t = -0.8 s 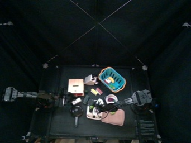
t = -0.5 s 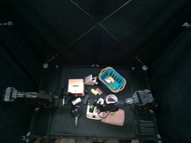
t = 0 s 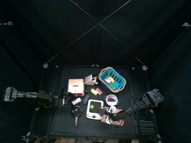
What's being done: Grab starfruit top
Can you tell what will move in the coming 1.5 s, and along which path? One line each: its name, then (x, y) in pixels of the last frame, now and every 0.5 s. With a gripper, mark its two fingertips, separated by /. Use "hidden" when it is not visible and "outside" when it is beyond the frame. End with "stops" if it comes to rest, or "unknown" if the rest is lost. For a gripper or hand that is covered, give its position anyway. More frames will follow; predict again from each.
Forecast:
right gripper: (108, 108)/(105, 116) (112, 108)/(110, 116) (113, 109)/(111, 115) (113, 110)/(111, 114)

